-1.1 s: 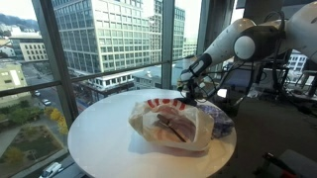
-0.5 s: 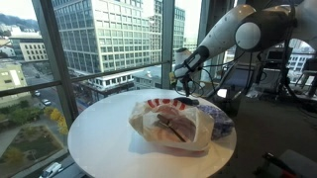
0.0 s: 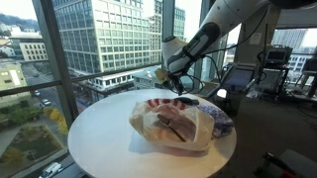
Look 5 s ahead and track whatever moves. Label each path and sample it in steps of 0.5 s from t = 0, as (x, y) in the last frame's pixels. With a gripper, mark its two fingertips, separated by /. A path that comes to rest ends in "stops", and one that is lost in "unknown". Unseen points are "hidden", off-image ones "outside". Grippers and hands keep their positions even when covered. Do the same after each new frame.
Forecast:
dark adapter with black cable: (167, 124) (167, 124) (167, 124) (167, 125) (166, 124) (166, 122) (165, 120) (164, 119) (163, 119) (162, 119) (160, 119)
white and red plastic bag: (172, 126) (172, 126) (171, 126) (170, 126) (169, 125) (167, 122) (167, 120) (167, 117) stops
gripper: (180, 95)/(174, 87) (180, 99)/(169, 92) (188, 112)/(171, 108) (186, 129)/(171, 125) (172, 132)/(163, 124) (171, 127)/(168, 118) (166, 126)/(168, 116) (167, 125)/(169, 115) (166, 122)/(167, 118) (165, 121)/(166, 118) (162, 120)/(162, 117)

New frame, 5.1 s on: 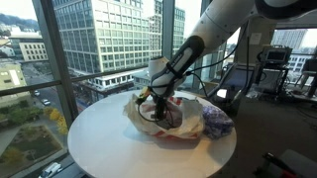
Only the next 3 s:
dark adapter with black cable: (160, 119) (162, 117) (170, 99) (188, 82) (191, 91) (194, 101) (196, 107)
gripper: (162, 120)/(162, 117) (163, 120)/(163, 117) (171, 98)/(171, 95) (194, 78)/(195, 75) (201, 89)/(202, 87) (201, 112)/(202, 109) (199, 108)/(201, 100)

